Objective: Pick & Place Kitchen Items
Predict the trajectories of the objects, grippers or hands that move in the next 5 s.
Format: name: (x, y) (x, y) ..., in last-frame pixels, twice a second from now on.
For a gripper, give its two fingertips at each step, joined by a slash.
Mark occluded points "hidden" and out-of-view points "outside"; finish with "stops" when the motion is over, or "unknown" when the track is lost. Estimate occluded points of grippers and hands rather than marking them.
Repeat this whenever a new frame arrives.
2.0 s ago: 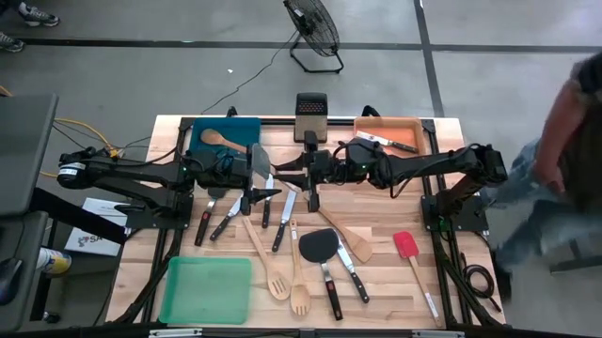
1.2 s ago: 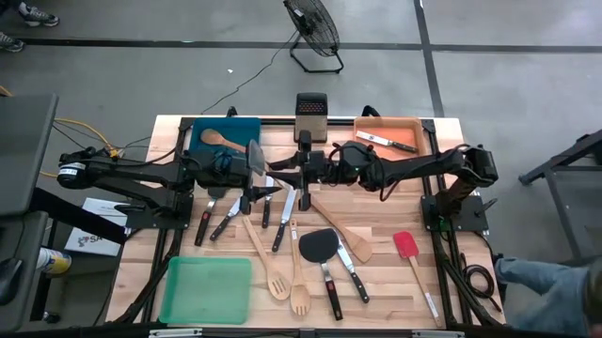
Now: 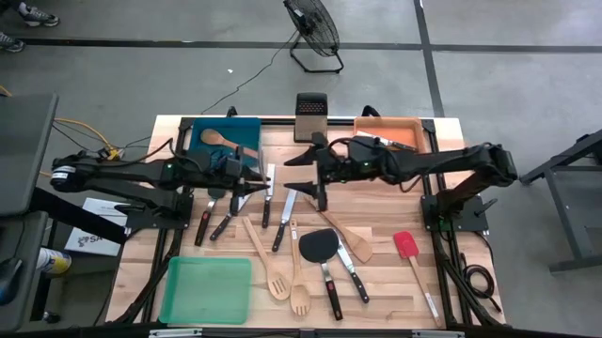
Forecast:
grey spatula with wooden handle: (262, 172) (250, 181) (234, 220) (221, 253) (218, 269) (217, 277) (219, 280) (222, 283) stops
robot's left gripper: (270, 181)/(270, 185) (248, 199)/(248, 202) (222, 237)/(222, 240) (205, 265)/(204, 268) (202, 283)/(202, 286) (200, 286)/(200, 289) (200, 292)/(201, 297) (195, 292)/(196, 301) (213, 279)/(214, 290) (243, 243)/(243, 256) (256, 211)/(257, 224)
robot's right gripper: (286, 184)/(286, 165) (312, 192)/(312, 175) (318, 193)/(321, 177) (321, 193)/(325, 178) (322, 192)/(325, 177) (322, 191)/(325, 175) (323, 191)/(326, 176) (324, 192)/(328, 177) (325, 193)/(328, 177) (337, 198)/(340, 182) (343, 210)/(345, 195)

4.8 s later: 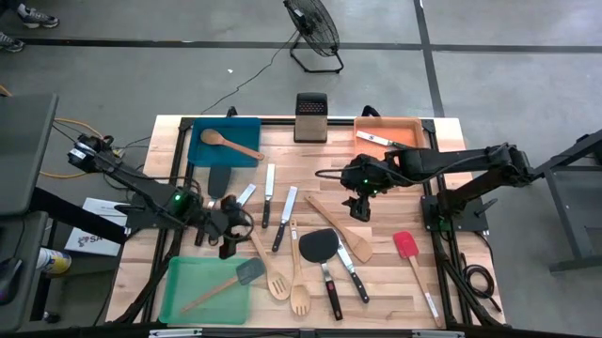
wide black turner: (325, 270) (325, 270) (325, 270) (325, 270) (325, 270) (325, 270) (325, 270) (325, 268) (321, 261) (318, 251) (314, 217)
robot's left gripper: (252, 224)/(253, 237) (258, 197)/(261, 209) (261, 191)/(264, 203) (261, 191)/(264, 203) (261, 191)/(264, 203) (261, 191)/(264, 203) (261, 191)/(264, 203) (261, 191)/(264, 203) (261, 191)/(264, 203) (267, 194)/(269, 206) (277, 196)/(279, 208)
robot's right gripper: (343, 204)/(345, 189) (338, 220)/(338, 205) (337, 224)/(339, 212) (335, 226)/(339, 218) (328, 237)/(331, 229) (325, 246)/(327, 237) (319, 248)/(320, 240) (318, 246)/(318, 243) (315, 242)/(315, 242) (315, 226)/(315, 226) (320, 193)/(320, 193)

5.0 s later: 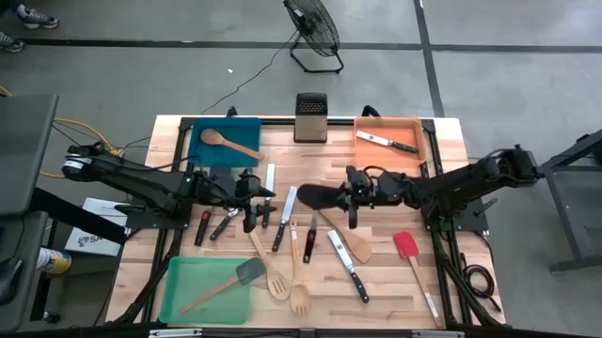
wide black turner: (314, 220) (310, 183) (310, 174) (308, 171) (306, 169) (304, 170) (299, 176) (294, 180) (289, 195) (280, 223) (264, 249)
robot's left gripper: (277, 196)/(278, 208) (293, 193)/(294, 207) (294, 180)/(299, 200) (291, 173)/(298, 194) (289, 173)/(295, 190) (289, 180)/(292, 186) (283, 185)/(285, 191) (274, 186)/(276, 191) (269, 197)/(270, 201) (257, 220)/(257, 225) (238, 252)/(237, 257)
robot's right gripper: (320, 196)/(320, 196) (326, 164)/(326, 164) (330, 156)/(330, 156) (326, 153)/(326, 153) (326, 152)/(326, 152) (325, 155)/(325, 155) (322, 164)/(323, 162) (322, 171)/(326, 164) (333, 174)/(338, 163) (335, 183)/(339, 172) (335, 187)/(339, 176)

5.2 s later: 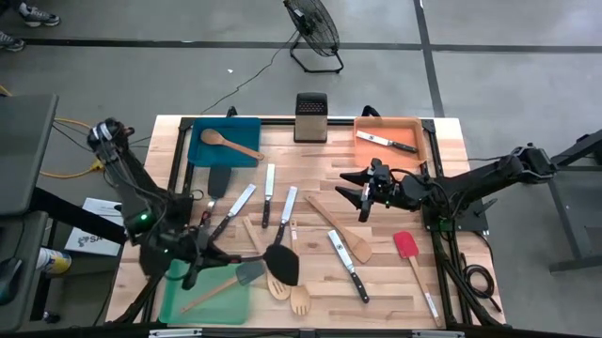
wide black turner: (255, 259) (239, 266) (232, 273) (222, 273) (220, 274) (218, 276) (213, 280) stops
robot's left gripper: (228, 259)/(227, 264) (212, 270)/(211, 275) (208, 276)/(208, 281) (193, 284)/(193, 288) (191, 287)/(190, 294) (194, 288)/(193, 300) (204, 276)/(205, 292) (222, 254)/(220, 272) (235, 227)/(235, 246) (249, 204)/(252, 223) (265, 191)/(266, 211)
robot's right gripper: (335, 187)/(339, 176) (335, 188)/(339, 177) (335, 188)/(339, 178) (335, 188)/(339, 177) (335, 188)/(339, 177) (335, 188)/(339, 178) (335, 188)/(339, 177) (336, 190)/(340, 179) (336, 195)/(340, 184) (341, 204)/(345, 195) (359, 219)/(365, 211)

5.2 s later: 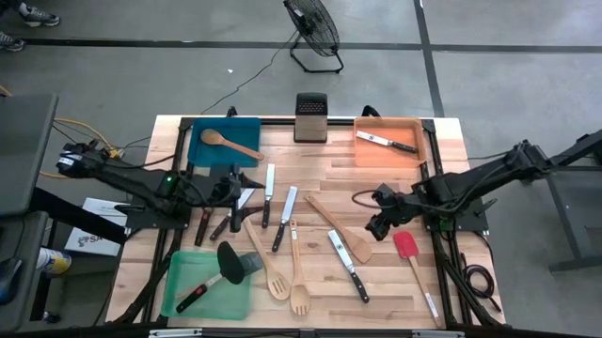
red spatula with wooden handle: (419, 276) (419, 276) (419, 276) (419, 276) (417, 275) (415, 274) (414, 273) (405, 260) (387, 238) (362, 212) (334, 192)
robot's left gripper: (267, 187)/(268, 207) (267, 185)/(268, 205) (267, 185)/(268, 205) (267, 186)/(268, 206) (267, 187)/(267, 206) (267, 187)/(267, 206) (266, 189)/(266, 209) (267, 191)/(268, 210) (270, 192)/(271, 211) (286, 201)/(287, 219) (298, 193)/(299, 211)
robot's right gripper: (366, 229)/(373, 222) (389, 256)/(399, 250) (405, 259)/(417, 254) (408, 266)/(421, 262) (406, 262)/(419, 258) (404, 261)/(415, 258) (407, 260)/(411, 259) (398, 246)/(401, 245) (380, 228)/(383, 226) (356, 203)/(358, 200) (330, 187)/(331, 183)

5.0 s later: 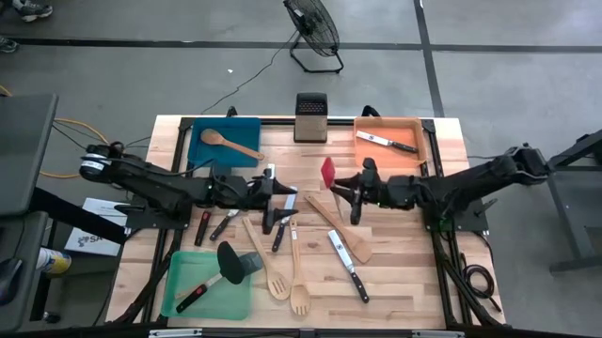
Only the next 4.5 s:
red spatula with wooden handle: (334, 192) (312, 188) (299, 187) (292, 190) (292, 190) (288, 192) (271, 202) (253, 213) (236, 226) (218, 241)
robot's left gripper: (298, 193)/(299, 211) (304, 189)/(305, 207) (304, 187)/(306, 205) (303, 192)/(304, 204) (303, 200)/(303, 203) (300, 198)/(300, 202) (280, 191)/(280, 195) (259, 210)/(259, 214) (237, 229)/(238, 233) (222, 247)/(223, 251)
robot's right gripper: (330, 187)/(331, 183) (310, 183)/(310, 179) (295, 186)/(294, 182) (292, 189)/(291, 184) (291, 189)/(290, 185) (297, 199)/(294, 183) (307, 204)/(307, 189) (308, 212)/(309, 196) stops

